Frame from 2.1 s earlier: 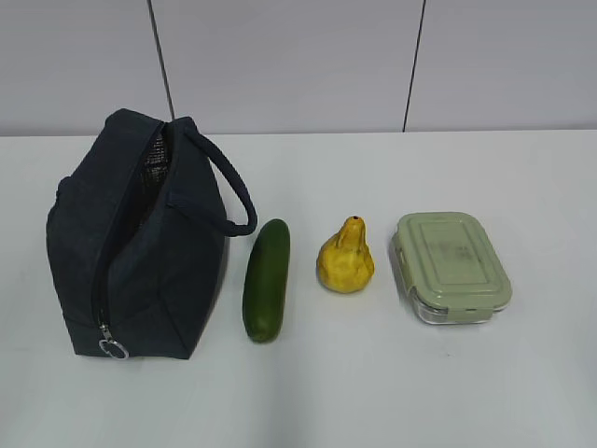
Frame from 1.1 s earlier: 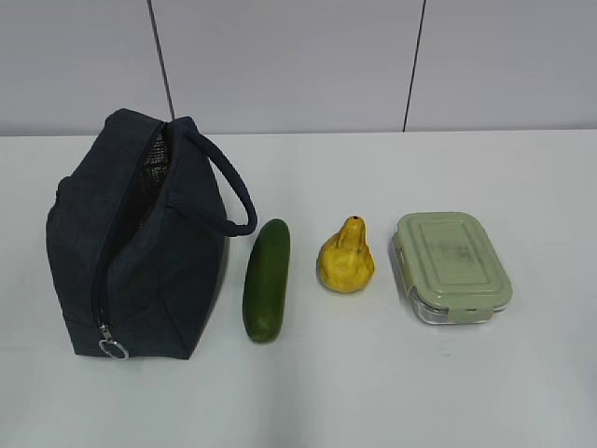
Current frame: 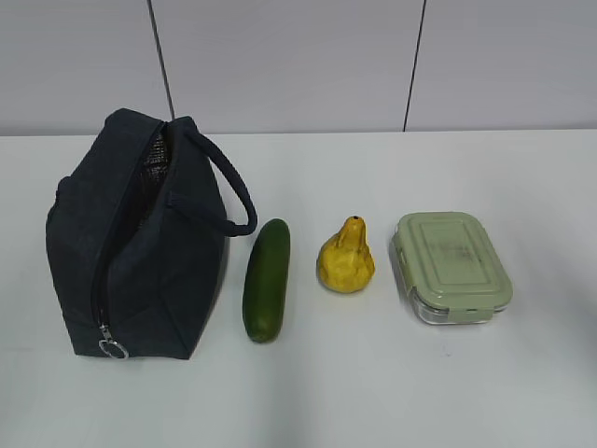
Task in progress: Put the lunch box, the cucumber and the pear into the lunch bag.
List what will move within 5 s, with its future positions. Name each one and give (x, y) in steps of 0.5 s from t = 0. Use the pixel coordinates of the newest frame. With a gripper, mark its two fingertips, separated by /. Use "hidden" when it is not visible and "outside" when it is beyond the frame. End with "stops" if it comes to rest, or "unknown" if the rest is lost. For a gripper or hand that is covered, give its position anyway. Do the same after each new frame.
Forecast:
robot's right gripper: outside (542, 180)/(595, 175) (441, 168)/(480, 172) (496, 160)/(527, 178) (526, 176)/(559, 191) (520, 227)/(552, 241) (500, 251)/(530, 266) (487, 252)/(511, 264) (487, 247)/(510, 257) (479, 236)/(501, 249) (472, 252)/(494, 266)

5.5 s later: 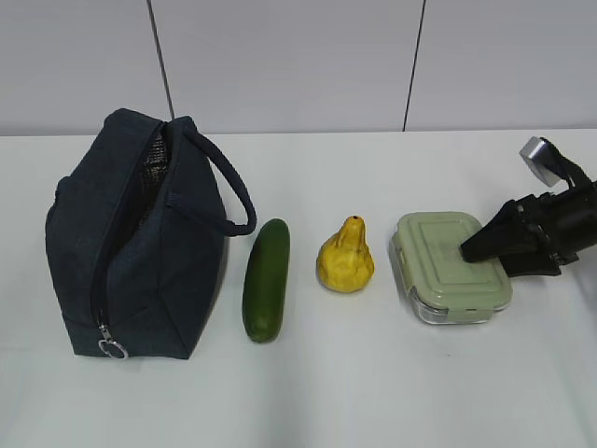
dark blue lunch bag: (140, 241) (140, 241) (140, 241) (140, 241) (140, 241) (140, 241) (140, 241) (140, 241) (147, 241) (187, 236) (190, 238)
lunch box with green lid: (451, 267) (451, 267) (444, 269) (443, 269) (443, 269) (443, 269) (443, 269) (443, 269) (442, 267) (448, 255) (448, 205)
robot's left gripper: outside outside outside outside outside outside outside/(14, 176) (55, 222)/(83, 213) (98, 220)/(101, 219) (160, 212)/(161, 212) (160, 211)/(160, 211)
robot's right gripper: (466, 253)/(486, 268) (460, 255)/(479, 272) (462, 254)/(474, 266) (462, 253)/(474, 265) (462, 253)/(474, 265) (461, 253)/(474, 266) (462, 253)/(474, 266) (461, 252)/(474, 265) (461, 251)/(473, 264) (464, 241)/(477, 254) (475, 190)/(489, 202)

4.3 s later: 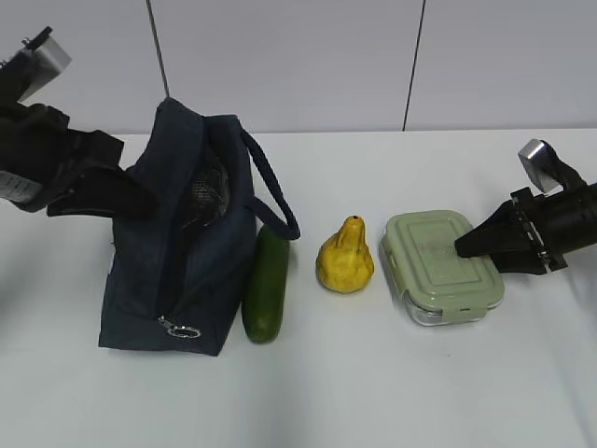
dark blue lunch bag: (184, 235) (190, 238) (190, 238) (191, 239) (193, 240) (196, 242) (200, 240) (206, 239) (202, 238) (204, 239) (208, 240)
green cucumber: (267, 280) (270, 281) (270, 281) (271, 281) (275, 281) (279, 281) (291, 280) (302, 278) (310, 277) stops
yellow pear: (345, 259) (345, 259) (345, 259) (345, 259) (345, 259) (345, 259) (350, 257) (383, 256) (401, 256) stops
lunch box with green lid: (442, 267) (454, 238) (442, 163) (408, 125) (346, 134) (285, 143) (259, 171) (287, 210) (288, 210) (273, 216) (257, 224)
robot's left gripper: (150, 209)/(150, 209) (160, 211)/(160, 211) (160, 211)/(160, 211) (160, 211)/(160, 210) (165, 205)/(165, 205) (168, 200)/(168, 200) (169, 200)/(169, 200) (170, 200)/(170, 200) (178, 190)/(178, 190) (183, 182)/(183, 181) (195, 178)/(195, 178)
robot's right gripper: (461, 251)/(473, 264) (470, 221)/(484, 232) (480, 144)/(494, 159) (396, 80)/(409, 98) (303, 64)/(318, 84) (265, 92)/(285, 108) (279, 155)/(299, 163) (301, 192)/(322, 194) (306, 193)/(328, 196) (268, 183)/(292, 189) (235, 193)/(261, 200)

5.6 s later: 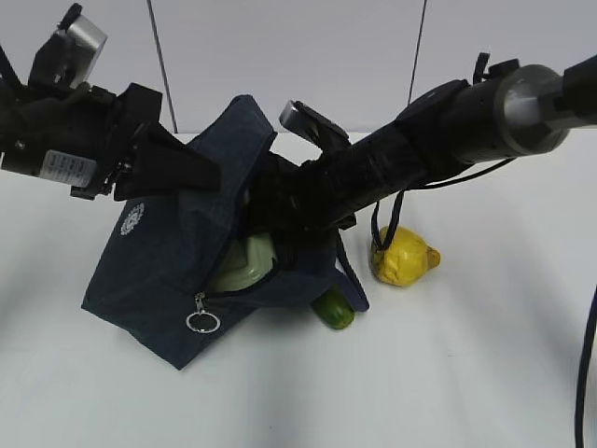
yellow pear: (403, 256) (403, 256) (403, 256) (403, 256) (403, 256) (403, 256) (402, 254) (397, 248) (392, 242) (385, 237) (379, 235)
lunch box with green lid: (237, 233) (230, 237) (225, 242) (222, 246) stops
robot's left gripper: (215, 182)/(215, 182) (206, 193)/(207, 193) (189, 188)/(189, 188) (187, 193)/(188, 193) stops
robot's right gripper: (237, 226)/(262, 233) (233, 221)/(268, 222) (346, 207)/(376, 189) (399, 206)/(422, 188) (430, 233)/(458, 201) (435, 241)/(464, 210) (424, 269)/(452, 239) (401, 272)/(430, 246) (393, 263)/(423, 237) (385, 269)/(417, 246) (362, 248)/(400, 233)

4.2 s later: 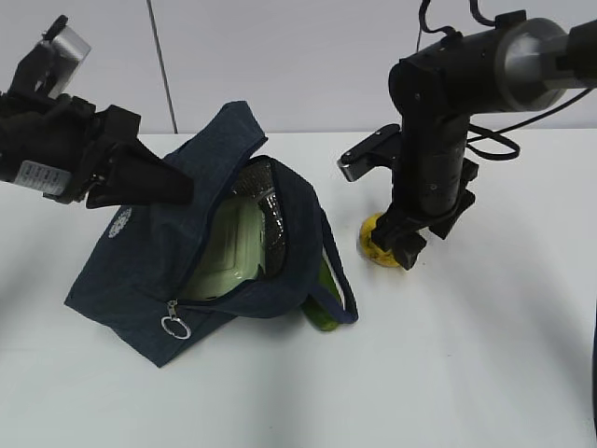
yellow pear: (389, 239) (382, 236) (380, 236) (381, 237) (390, 239) (404, 244) (405, 252) (407, 260) (406, 263) stops
robot's right gripper: (402, 260)/(432, 234) (372, 270)/(408, 252) (356, 211)/(395, 197) (342, 186)/(381, 175) (359, 210)/(398, 197) (374, 228)/(412, 212) (377, 238)/(414, 220) (371, 253)/(405, 231) (372, 253)/(413, 232) (375, 259)/(415, 238) (379, 261)/(415, 240)

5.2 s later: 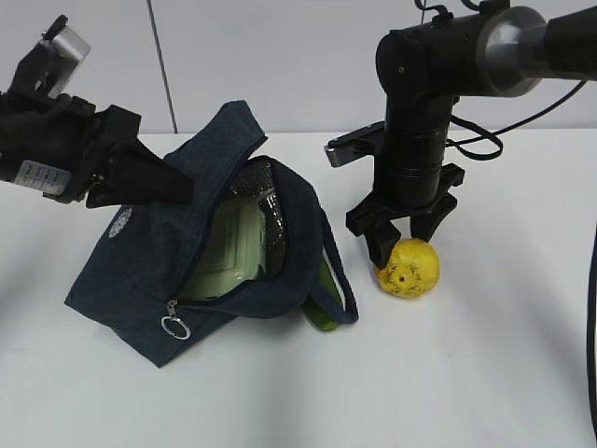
dark blue lunch bag: (203, 244) (203, 244) (203, 245) (202, 245) (203, 245) (204, 245) (203, 245) (200, 245) (187, 240) (167, 243) (149, 245)
green cucumber: (309, 275) (309, 275) (309, 275) (309, 275) (309, 275) (309, 275) (309, 275) (309, 275) (306, 274) (300, 274) (295, 273)
yellow pear: (408, 267) (400, 245) (359, 196) (319, 150) (294, 178) (269, 205) (266, 224) (285, 233) (270, 232) (238, 215) (209, 199)
lunch box with green lid: (222, 246) (222, 246) (222, 247) (222, 248) (222, 249) (223, 250) (222, 251) (219, 252) (202, 250) (184, 247) (168, 245)
robot's left gripper: (187, 194)/(187, 194) (187, 194)/(187, 194) (187, 195)/(187, 195) (183, 203)/(183, 203) (186, 198)/(186, 198) (190, 198)/(190, 198) (189, 197)/(189, 197) (182, 194)/(182, 194) (135, 201)/(135, 201) (76, 233)/(76, 233) (49, 260)/(49, 260)
robot's right gripper: (380, 261)/(414, 241) (373, 236)/(405, 219) (351, 177)/(385, 163) (293, 129)/(331, 126) (258, 175)/(294, 168) (239, 184)/(275, 179) (239, 195)/(278, 187) (317, 148)/(355, 127) (333, 137)/(375, 116) (341, 202)/(380, 181) (321, 214)/(362, 199)

